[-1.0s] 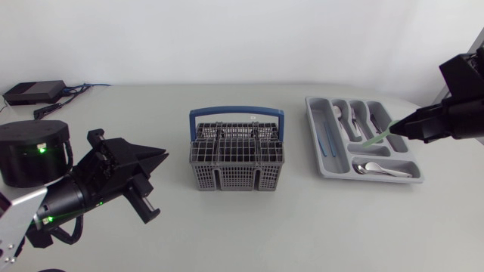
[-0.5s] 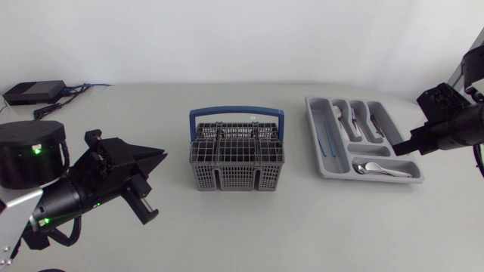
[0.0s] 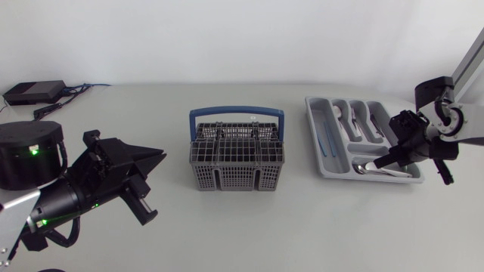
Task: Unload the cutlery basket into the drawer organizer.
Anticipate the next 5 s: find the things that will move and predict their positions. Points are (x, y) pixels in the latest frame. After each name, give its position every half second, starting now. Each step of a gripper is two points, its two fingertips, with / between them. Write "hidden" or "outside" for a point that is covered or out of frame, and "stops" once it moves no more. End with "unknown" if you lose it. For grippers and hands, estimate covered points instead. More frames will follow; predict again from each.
robot's left gripper: (165, 157)/(172, 168) (164, 161)/(172, 171) (166, 162)/(173, 172) (188, 159)/(193, 166) (204, 156)/(208, 161) (194, 144)/(198, 149) (179, 149)/(184, 153) (186, 154)/(190, 158) (191, 157)/(195, 161) (181, 151)/(186, 155) (148, 137)/(153, 142)
robot's right gripper: (398, 160)/(399, 160) (368, 168)/(382, 161) (334, 142)/(352, 133) (288, 143)/(289, 143) (271, 147)/(271, 147) (273, 132)/(273, 132) (299, 145)/(299, 145) (282, 151)/(282, 151) (282, 149)/(282, 149) (291, 151)/(291, 151) (340, 135)/(341, 135)

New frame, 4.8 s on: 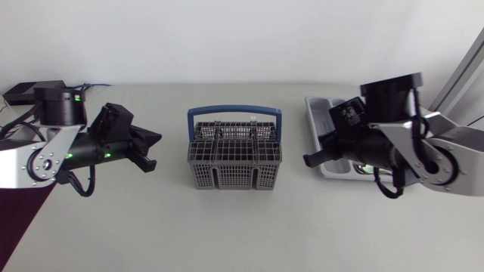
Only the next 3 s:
robot's left gripper: (162, 141)/(167, 145) (122, 136)/(143, 152) (88, 139)/(121, 157) (78, 135)/(114, 152) (76, 137)/(114, 151) (66, 150)/(108, 158) (63, 168)/(105, 171)
robot's right gripper: (319, 140)/(319, 140) (356, 143)/(383, 133) (379, 149)/(426, 136) (391, 151)/(443, 138) (395, 160)/(448, 150) (389, 165)/(439, 159) (381, 168)/(425, 167)

